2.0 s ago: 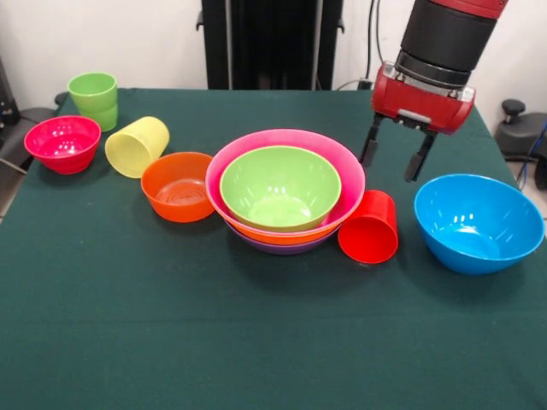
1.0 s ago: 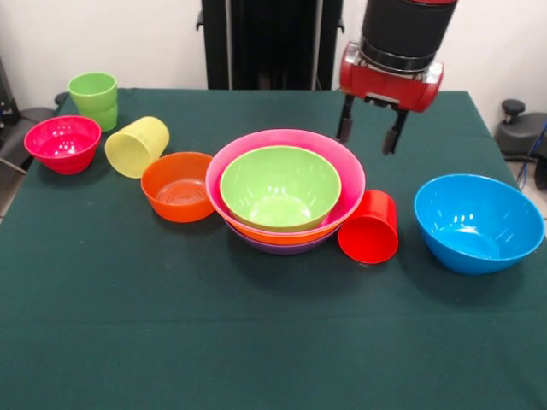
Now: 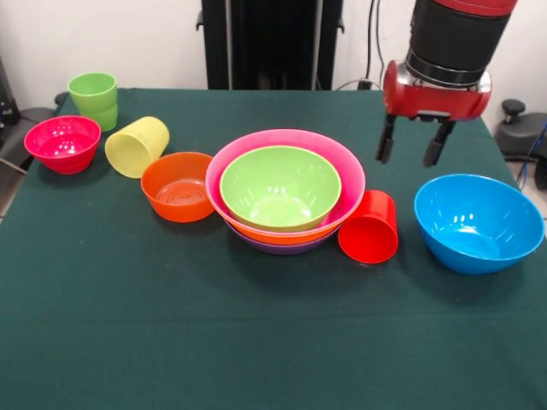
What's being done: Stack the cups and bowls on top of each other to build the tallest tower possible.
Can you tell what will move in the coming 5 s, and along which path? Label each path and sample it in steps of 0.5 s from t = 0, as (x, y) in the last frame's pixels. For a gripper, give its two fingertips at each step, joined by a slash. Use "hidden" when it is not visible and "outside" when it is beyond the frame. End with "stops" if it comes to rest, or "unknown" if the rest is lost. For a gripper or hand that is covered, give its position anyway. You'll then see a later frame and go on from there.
gripper: (427, 167)/(393, 163) (440, 167)/(406, 165) (452, 165)/(419, 164) (503, 195)/(468, 197) (510, 205)/(473, 208) (461, 198)/(423, 199) (461, 197)/(425, 198) (482, 191)/(447, 192) (461, 205)/(426, 205) (425, 214)/(390, 213) (436, 215)/(402, 215)

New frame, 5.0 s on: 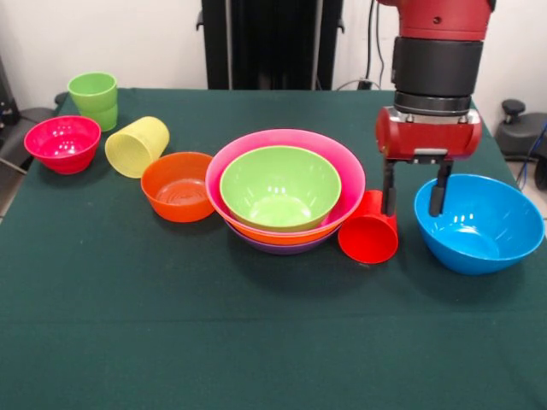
gripper: (437, 215)/(402, 215) (448, 210)/(415, 211) (440, 213)/(406, 212) (445, 216)/(409, 215) (448, 212)/(413, 211) (438, 214)/(403, 212) (425, 225)/(392, 224) (416, 234)/(385, 233) (424, 231)/(394, 230) (418, 227)/(387, 225) (417, 227)/(385, 225)

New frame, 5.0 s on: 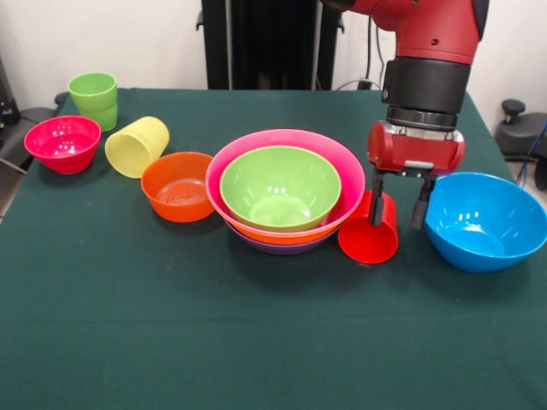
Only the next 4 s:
gripper: (416, 227)/(385, 225) (425, 232)/(392, 229) (447, 228)/(413, 225) (467, 224)/(432, 220) (447, 229)/(413, 224) (400, 222)/(367, 215) (406, 226)/(372, 220) (436, 234)/(397, 228) (401, 221)/(358, 213)

